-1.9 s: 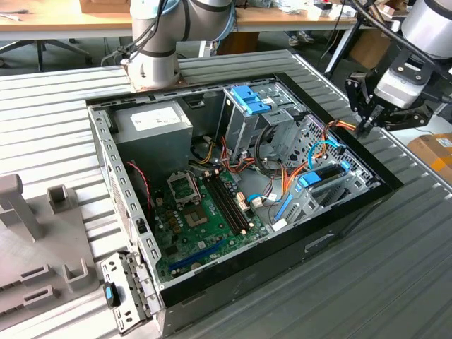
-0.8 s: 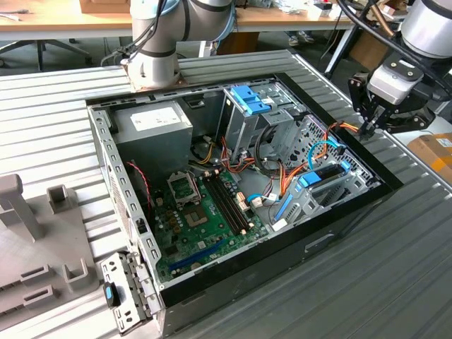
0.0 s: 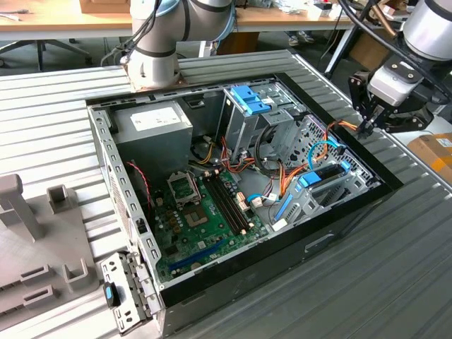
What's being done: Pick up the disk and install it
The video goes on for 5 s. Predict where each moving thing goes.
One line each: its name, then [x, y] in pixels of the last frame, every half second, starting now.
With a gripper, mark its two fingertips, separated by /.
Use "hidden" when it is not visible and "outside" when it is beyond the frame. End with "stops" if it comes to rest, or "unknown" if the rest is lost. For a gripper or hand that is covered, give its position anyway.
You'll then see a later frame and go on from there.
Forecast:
black SATA power connector with coloured wires: [360, 132] [360, 133] [359, 134] [356, 136] [355, 136] [354, 137] [353, 138] [351, 139] [350, 140] [347, 141] [345, 144]
gripper: [363, 129]/[367, 132] [364, 131]/[367, 134] [361, 133]/[364, 136] [359, 134]/[362, 137] [358, 134]/[362, 137] [358, 134]/[362, 137] [355, 136]/[359, 138] [354, 137]/[358, 140] [352, 138]/[356, 141] [351, 139]/[354, 142] [349, 142]/[352, 145]

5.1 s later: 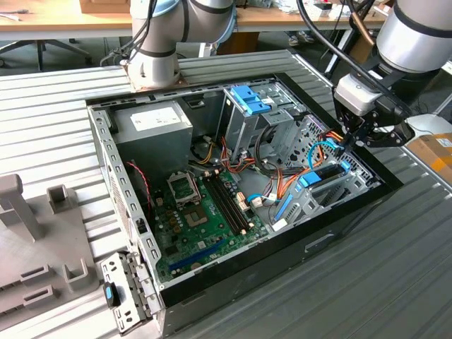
black SATA power connector with coloured wires: [345, 144] [342, 147] [340, 150] [338, 153] [336, 155] [335, 156] [335, 154] [335, 155] [335, 156] stops
gripper: [349, 142]/[352, 145] [347, 146]/[350, 149] [345, 149]/[348, 152] [342, 152]/[345, 155] [341, 152]/[344, 155] [338, 156]/[341, 159] [339, 154]/[342, 157] [339, 155]/[342, 158] [338, 156]/[340, 159] stops

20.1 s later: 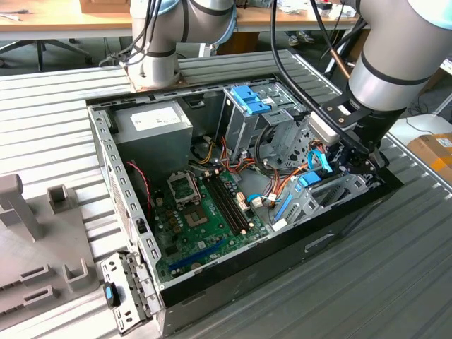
gripper: [330, 160]/[338, 169] [335, 154]/[343, 162] [343, 142]/[352, 151] [345, 140]/[353, 149] [345, 139]/[354, 148] [345, 139]/[354, 148] [346, 139]/[355, 148] [342, 139]/[351, 148] [336, 140]/[345, 149] [337, 143]/[345, 152] [337, 145]/[345, 153]

